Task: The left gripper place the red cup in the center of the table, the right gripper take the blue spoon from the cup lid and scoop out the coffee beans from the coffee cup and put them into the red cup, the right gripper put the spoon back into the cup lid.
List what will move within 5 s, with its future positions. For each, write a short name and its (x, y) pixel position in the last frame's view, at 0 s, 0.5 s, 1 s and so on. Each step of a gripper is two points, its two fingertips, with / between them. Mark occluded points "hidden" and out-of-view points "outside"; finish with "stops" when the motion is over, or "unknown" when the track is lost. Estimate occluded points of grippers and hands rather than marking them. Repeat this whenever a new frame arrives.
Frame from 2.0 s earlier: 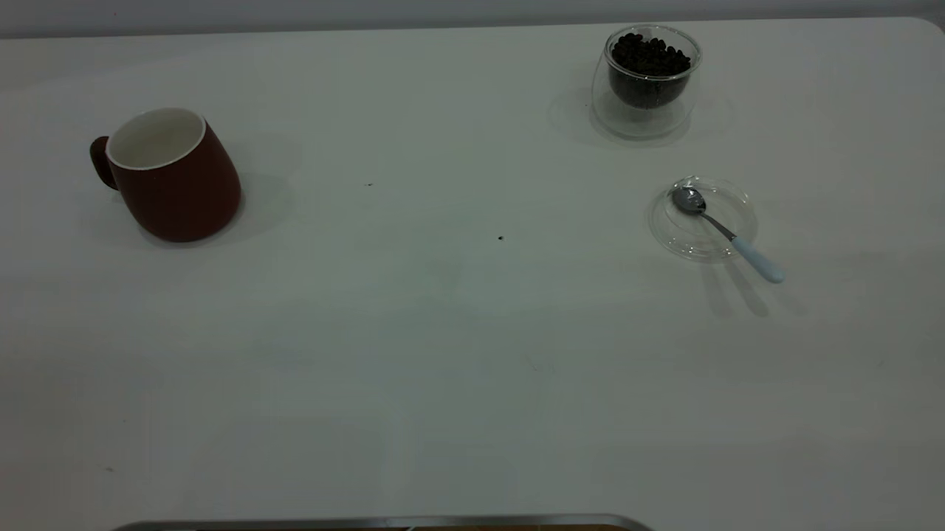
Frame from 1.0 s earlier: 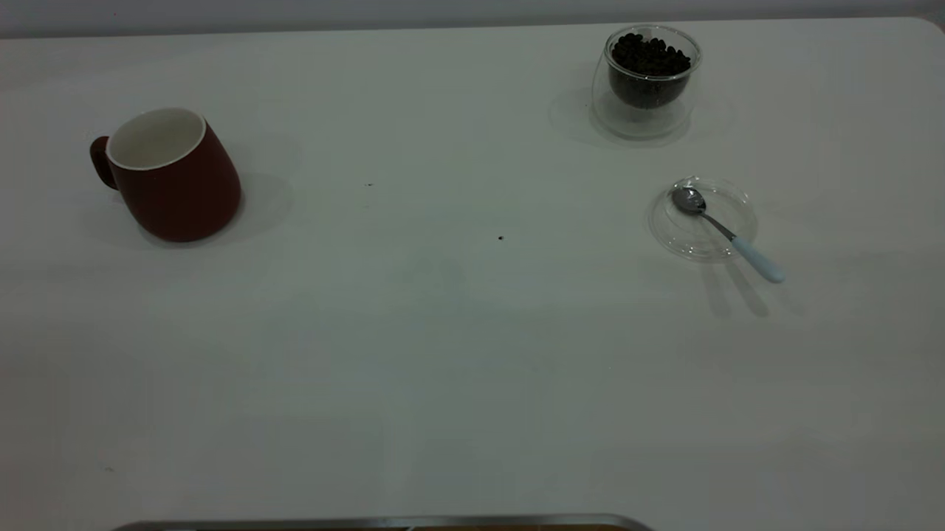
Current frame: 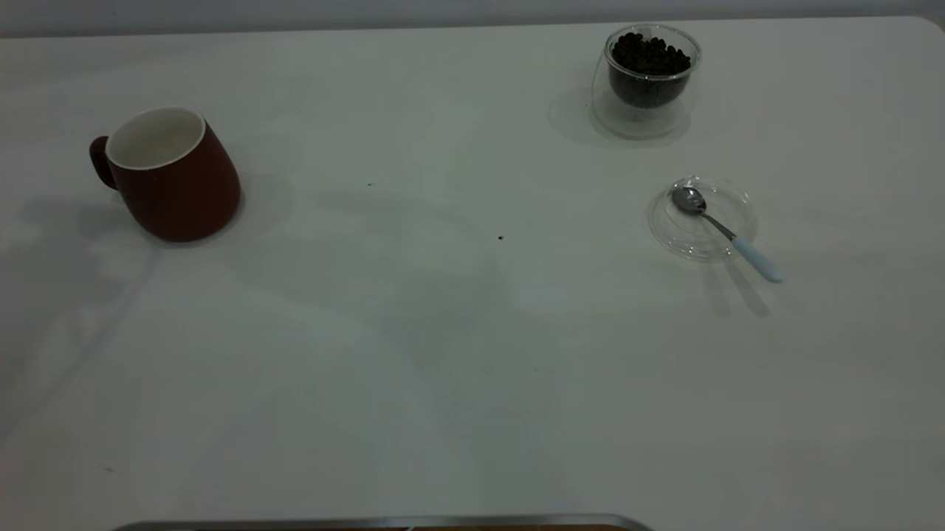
red cup: (171, 174) (171, 174) (171, 174) (171, 174) (174, 178) (176, 180) (178, 180) (182, 179) (195, 177) (259, 169) (345, 159)
robot's left gripper: outside outside (49, 110)/(50, 111) (127, 120)/(127, 120) (156, 133)/(157, 133) (127, 99)/(127, 99) (100, 130)/(100, 130) (71, 125)/(68, 144) (120, 150)/(106, 178) (199, 146)/(185, 176) (296, 126)/(283, 160)

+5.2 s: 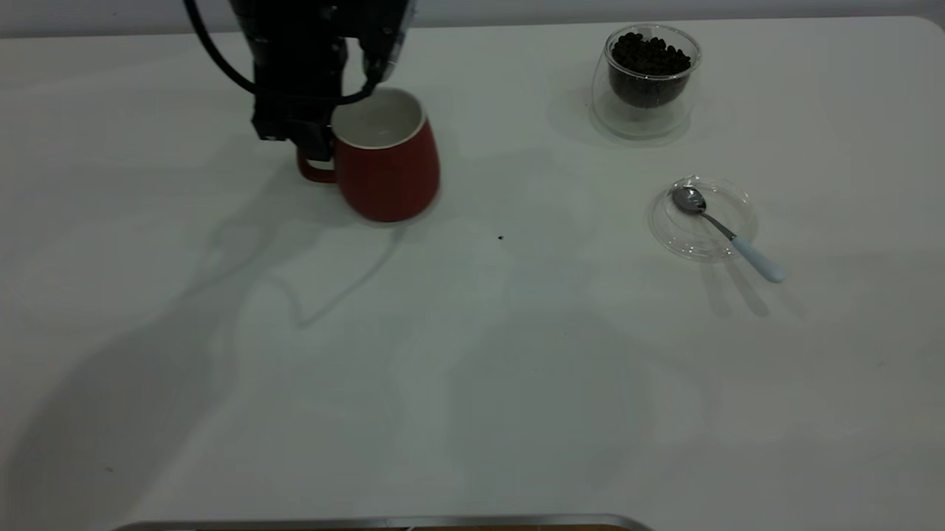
robot's left gripper: (330, 122)/(316, 157) (334, 87)/(327, 125) outside outside outside outside outside outside stops

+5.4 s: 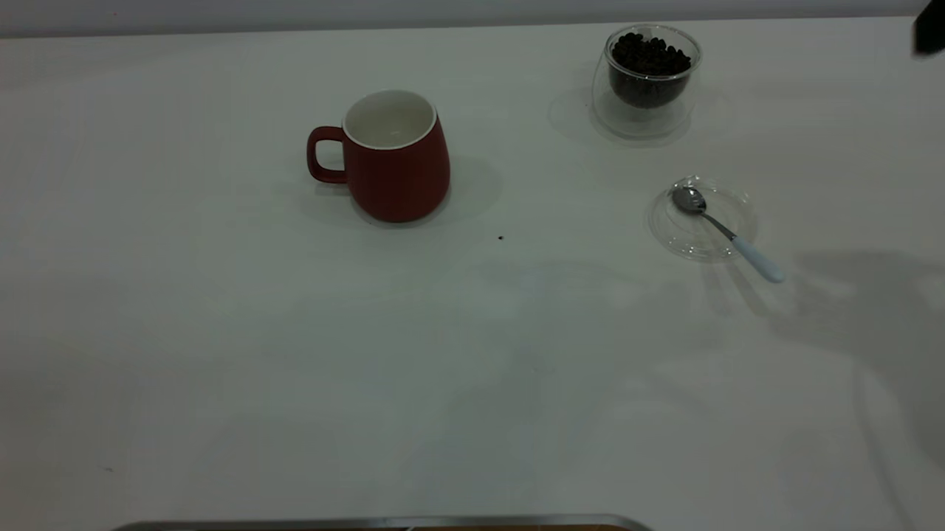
robot's right gripper: (938, 37)/outside (886, 126)/outside (831, 165)/(896, 200) (793, 201)/(845, 245) (771, 245)/(815, 292) (762, 240)/(804, 284) (734, 248)/(769, 292) (736, 249)/(761, 284) (755, 253)/(771, 276) (768, 242)/(784, 268) (744, 241)/(770, 289)

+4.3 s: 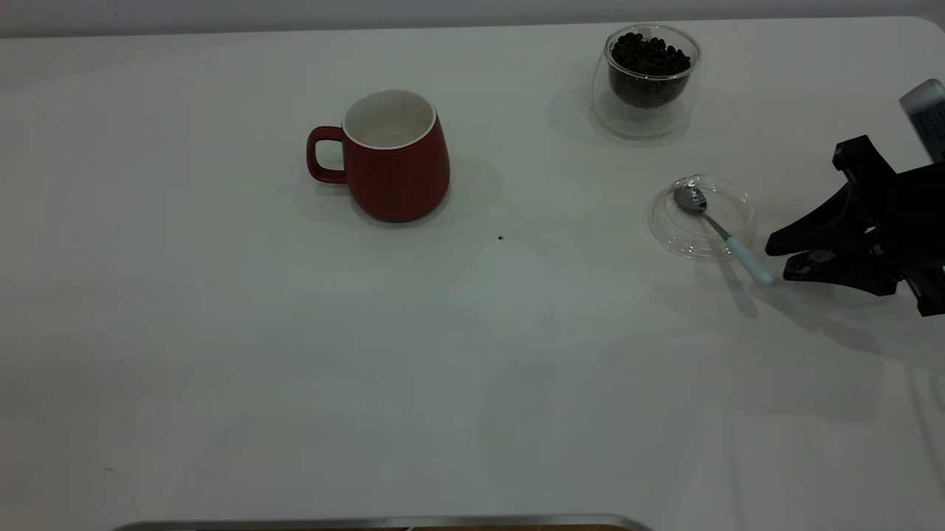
blue-handled spoon: (723, 235) (722, 235) (715, 235) (712, 235) (714, 234) (726, 232) (738, 229) stops
robot's right gripper: (772, 248)/(788, 272) (755, 232)/(778, 276) (721, 241)/(748, 289) (715, 264)/(741, 316) (656, 262)/(683, 314) (667, 258)/(700, 303) (721, 251)/(753, 296) (760, 229)/(785, 277) (791, 227)/(816, 275) (798, 228)/(824, 272) (800, 231)/(813, 256)

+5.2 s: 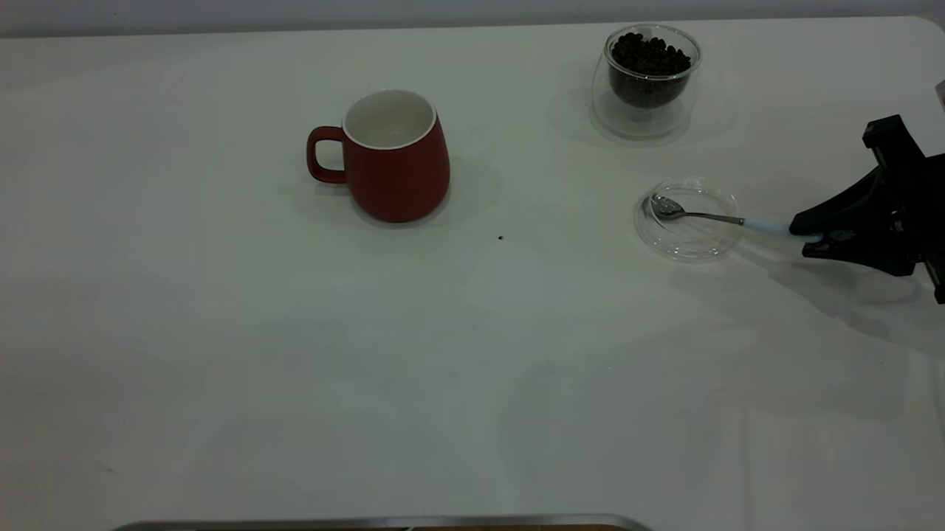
blue-handled spoon: (737, 221) (730, 213) (729, 206) (734, 195) (744, 177) (760, 97) (778, 44) (758, 25) (754, 7) (716, 34) (716, 44)
robot's right gripper: (798, 228)/(809, 248) (791, 215)/(801, 236) (790, 210)/(794, 221) (793, 205)/(797, 216) (815, 173)/(819, 183) (833, 107)/(838, 117) (845, 30)/(850, 39) (805, 18)/(812, 24) (814, 5)/(821, 11) (771, 22)/(779, 27) (771, 37)/(780, 41)

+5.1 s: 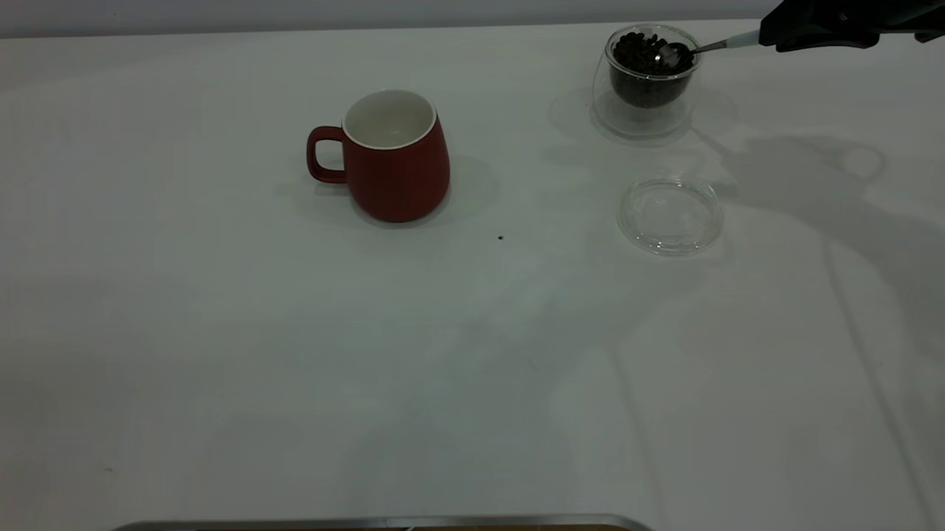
blue-handled spoon: (718, 44) (696, 41) (715, 34) (722, 47) (718, 51) (714, 54) (711, 55) (715, 37) (714, 21) (699, 9) (675, 6)
small portion of coffee beans: (650, 60) (650, 60) (650, 60) (650, 60) (650, 62) (650, 64) (650, 62) (649, 46) (645, 28) (627, 15) (601, 12)
robot's right gripper: (770, 38)/(779, 41) (747, 33)/(756, 38) (773, 22)/(780, 29) (777, 37)/(785, 44) (767, 41)/(775, 47) (760, 40)/(767, 47) (768, 46)/(774, 55) (783, 21)/(788, 31) (784, 13)/(787, 24) (782, 4)/(785, 16) (713, 6)/(716, 17)

